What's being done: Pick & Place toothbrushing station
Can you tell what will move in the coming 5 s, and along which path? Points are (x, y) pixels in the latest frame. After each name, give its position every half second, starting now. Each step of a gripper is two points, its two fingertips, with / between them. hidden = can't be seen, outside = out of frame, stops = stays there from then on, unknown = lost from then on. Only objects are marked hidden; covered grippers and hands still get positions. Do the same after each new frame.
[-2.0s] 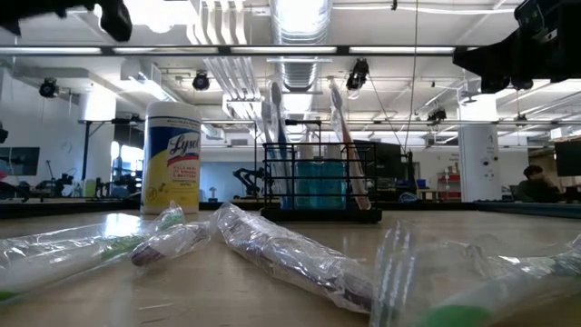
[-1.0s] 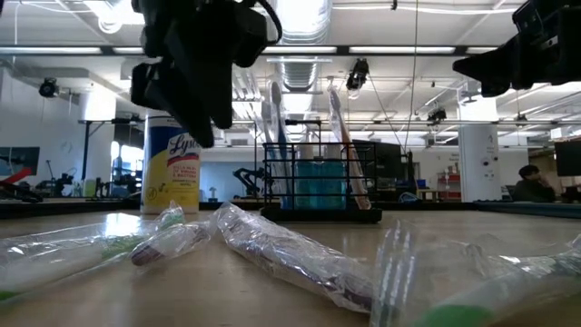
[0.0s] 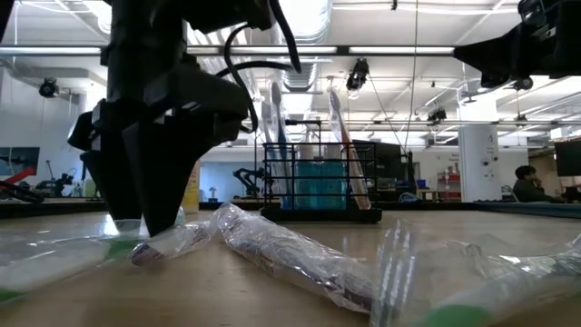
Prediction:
wrapped green toothbrush: (84, 256) (99, 235) (122, 184) (169, 38) (175, 31) (166, 49) (156, 64) (153, 70) (163, 47) (221, 55) (283, 58)
robot's left gripper: (131, 243)/(162, 245) (143, 238)/(151, 238) (150, 194)/(150, 194) outside outside (166, 9)/(166, 9) (157, 49)/(157, 49) (151, 50)/(151, 50) (155, 7)/(155, 7) (216, 7)/(216, 7) (281, 17)/(281, 17)
robot's right gripper: (453, 53)/(453, 53) (453, 56)/(453, 56) (453, 61)/(453, 61) (453, 61)/(453, 61) (453, 61)/(453, 61) (453, 63)/(453, 63) (452, 69)/(452, 69) (452, 70)/(452, 70) (451, 66)/(451, 66) stops

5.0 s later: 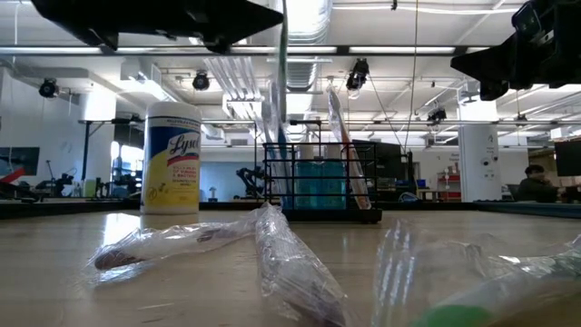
wrapped green toothbrush: (283, 58) (289, 98) (290, 129) (281, 142) (284, 143) (286, 144) stops
wrapped green toothbrush: (497, 289) (497, 289) (497, 289) (497, 289) (497, 289) (497, 289) (497, 289) (497, 289) (497, 289) (497, 289) (471, 282)
robot's left gripper: (281, 17)/(281, 17) (293, 68)/(293, 68) (295, 105)/(295, 105) (282, 122)/(282, 122) (280, 122)/(283, 119) (279, 112)/(286, 103) (271, 50)/(269, 26) outside (404, 22)/(411, 7) (540, 190)/outside (482, 240)/outside
robot's right gripper: (451, 63)/(451, 63) (451, 63)/(451, 63) (451, 62)/(451, 62) (451, 62)/(451, 62) (451, 62)/(451, 62) (451, 62)/(451, 62) (451, 64)/(451, 64) (450, 74)/(450, 74) (453, 93)/(453, 93) stops

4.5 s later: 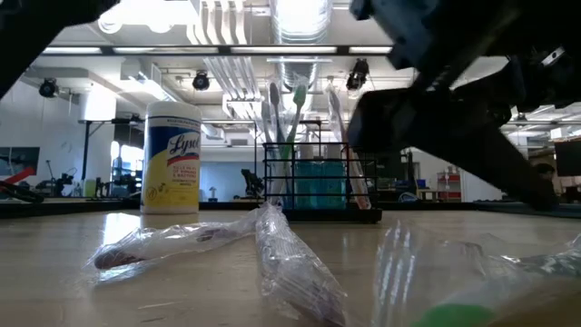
wrapped green toothbrush: (497, 289) (471, 282) (444, 275) (418, 268) (431, 128) (369, 68) (257, 61) (202, 48) (230, 27) (254, 17) (265, 20)
wrapped purple toothbrush: (172, 242) (172, 242) (172, 242) (172, 242) (139, 238) (125, 237) stops
wrapped purple toothbrush: (297, 268) (288, 263) (279, 259) (270, 254) (235, 238) (221, 232) stops
robot's left gripper: (540, 190)/outside (482, 240)/outside (456, 274)/(555, 276) (446, 297)/(476, 303) (467, 242)/(472, 242) outside outside (202, 1)/(202, 1) outside outside outside
robot's right gripper: (455, 93)/(455, 93) (455, 93)/(455, 93) (455, 93)/(455, 93) (455, 93)/(455, 93) (455, 93)/(455, 93) (456, 94)/(456, 94) (455, 95)/(455, 95) (455, 60)/(455, 60) (448, 8)/(442, 14) outside outside

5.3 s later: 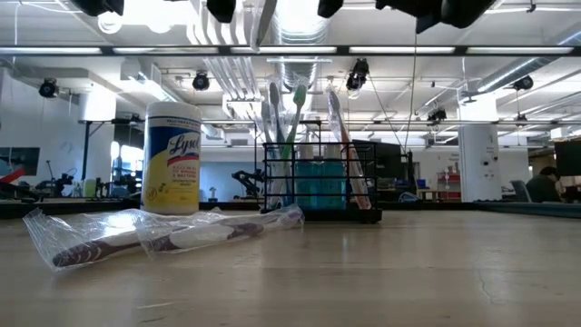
wrapped green toothbrush: (265, 20) (265, 22) (279, 13) (335, 6) (366, 19) (354, 35) (327, 52) (297, 71) (285, 101) (282, 125) (282, 141)
robot's left gripper: outside outside outside outside (171, 4)/(171, 4) (163, 54)/(163, 53) (161, 90)/(161, 89) (161, 95)/(161, 94) stops
robot's right gripper: outside outside outside outside outside outside (325, 4)/(325, 5) (289, 29)/(289, 30) (278, 66)/(278, 66) (273, 97)/(273, 97) (273, 116)/(273, 117)

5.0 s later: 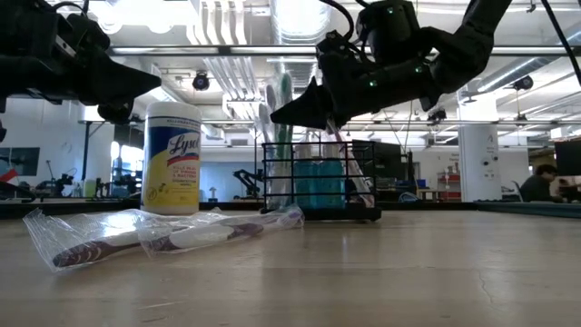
wrapped orange toothbrush: (347, 153) (346, 144) (353, 131) (348, 148) stops
robot's left gripper: (161, 95)/(160, 94) (161, 95)/(160, 95) (161, 95)/(160, 94) (161, 94)/(160, 93) (161, 94)/(160, 93) (161, 94)/(160, 92) (165, 65)/(164, 65) (218, 97)/(218, 94) (253, 172)/(267, 156) (260, 218)/(282, 223) (255, 230)/(273, 238)
robot's right gripper: (273, 116)/(273, 117) (275, 74)/(277, 83) (300, 36)/(300, 48) (290, 72)/(290, 83) (320, 10)/(317, 24) outside/(398, 5) (437, 29)/(437, 29) (436, 45)/(436, 45) stops

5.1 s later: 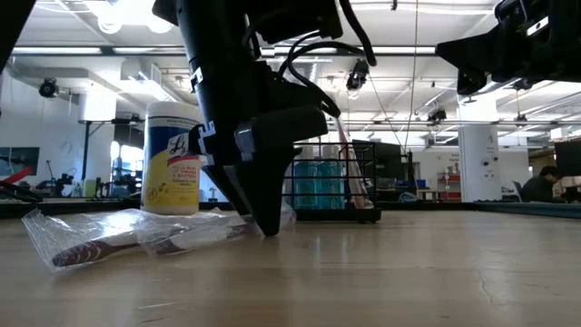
wrapped purple toothbrush: (125, 237) (96, 218) (119, 219) stops
wrapped purple toothbrush: (218, 232) (227, 183) (232, 49) (185, 36) (208, 35) (232, 27) (239, 31) (241, 36) (241, 38) (267, 38) (330, 43)
robot's left gripper: (255, 235)/(271, 243) (280, 199)/(280, 199) outside outside outside outside outside outside outside outside outside
robot's right gripper: (436, 48)/(436, 48) (436, 51)/(436, 51) (437, 55)/(437, 55) (449, 39)/(449, 39) outside/(448, 4) outside outside outside outside outside outside

